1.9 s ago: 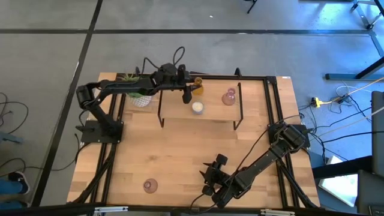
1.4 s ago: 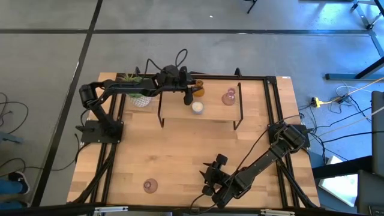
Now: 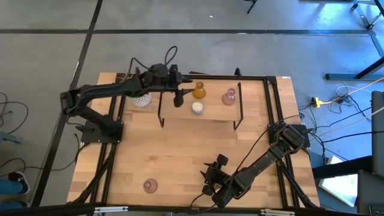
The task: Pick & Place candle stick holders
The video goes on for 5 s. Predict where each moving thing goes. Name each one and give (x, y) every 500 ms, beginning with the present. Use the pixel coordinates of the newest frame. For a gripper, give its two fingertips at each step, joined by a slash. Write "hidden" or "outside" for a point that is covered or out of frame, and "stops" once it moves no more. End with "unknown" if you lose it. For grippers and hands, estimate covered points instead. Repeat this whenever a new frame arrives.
candle in grey holder: hidden hidden hidden hidden (222, 180) (222, 180) (221, 179) (210, 168) stops
robot's left gripper: (193, 82)/(194, 90) (183, 107)/(182, 115) (182, 141)/(180, 150) (178, 149)/(175, 158) (184, 148)/(182, 156) stops
robot's right gripper: (200, 171)/(204, 164) (200, 171)/(203, 164) (196, 183)/(200, 174) (217, 188)/(222, 178) (233, 178)/(241, 172) (233, 187)/(241, 181) (226, 184)/(233, 178) (215, 171)/(222, 165) (212, 194)/(218, 184) (222, 209)/(229, 195) (216, 203)/(224, 190)

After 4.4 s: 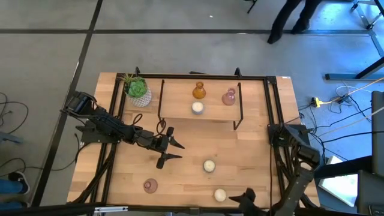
robot's right gripper: (223, 212)/(228, 197) (217, 205)/(225, 192) (212, 197)/(220, 185) (212, 196)/(220, 185) (211, 193)/(218, 184) (208, 184)/(216, 174) (211, 153)/(221, 144) (212, 127)/(222, 117) (218, 118)/(227, 110) (220, 113)/(229, 106) (218, 113)/(227, 107)

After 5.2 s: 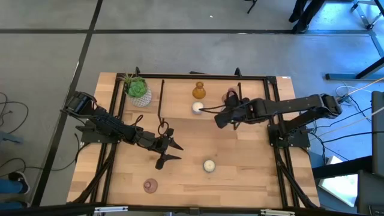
robot's right gripper: (218, 113)/(228, 107) (218, 111)/(228, 106) (218, 112)/(228, 107) (218, 112)/(228, 106) (217, 112)/(227, 106) (215, 113)/(227, 105) (212, 111)/(225, 102) (207, 122)/(218, 109) (225, 133)/(236, 122) (240, 114)/(242, 113) (235, 100)/(235, 100)

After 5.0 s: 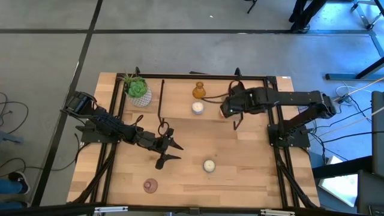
robot's left gripper: (183, 150)/(181, 158) (183, 150)/(181, 158) (183, 150)/(181, 158) (183, 150)/(181, 158) (183, 150)/(181, 158) (183, 150)/(181, 158) (183, 152)/(181, 160) (179, 164)/(175, 172) (157, 177)/(154, 186) (128, 189)/(128, 196) (143, 191)/(145, 198)
robot's right gripper: (235, 100)/(235, 100) (234, 98)/(234, 97) (235, 96)/(235, 96) (233, 95)/(233, 95) (233, 97)/(233, 97) (226, 103)/(226, 103) (224, 158)/(224, 158) (209, 174)/(210, 174) (205, 168)/(205, 167) (197, 141)/(197, 141) (196, 139)/(196, 139)

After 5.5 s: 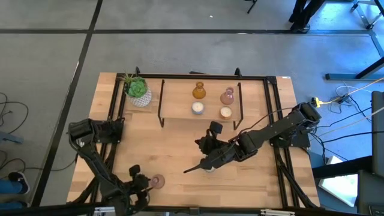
pink glass candlestick holder: (158, 181) (167, 172) (169, 171) (171, 165) (171, 161) (172, 159) (172, 157) (174, 157) (175, 158) stops
robot's left gripper: (152, 180)/(153, 187) (161, 167)/(163, 174) (166, 167)/(168, 174) (169, 160)/(171, 167) (174, 157)/(176, 164) (174, 153)/(177, 159) (173, 150)/(176, 156) (175, 149)/(177, 154) (178, 152)/(180, 157) stops
robot's right gripper: (195, 141)/(195, 141) (198, 147)/(198, 147) (198, 147)/(199, 146) stops

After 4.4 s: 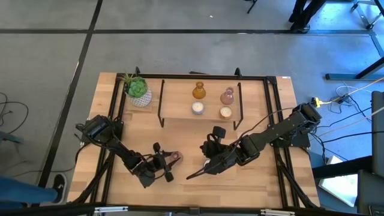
pink glass candlestick holder: (176, 158) (176, 158) (178, 146) (175, 115) (175, 98) stops
robot's left gripper: (178, 153)/(180, 157) (178, 153)/(181, 157) (180, 142)/(182, 147) (175, 109)/(178, 114) (177, 91)/(180, 96) (176, 88)/(178, 92) (176, 88)/(179, 93) (175, 88)/(179, 94) (169, 90)/(172, 97) (169, 97)/(171, 102) (173, 106)/(173, 106)

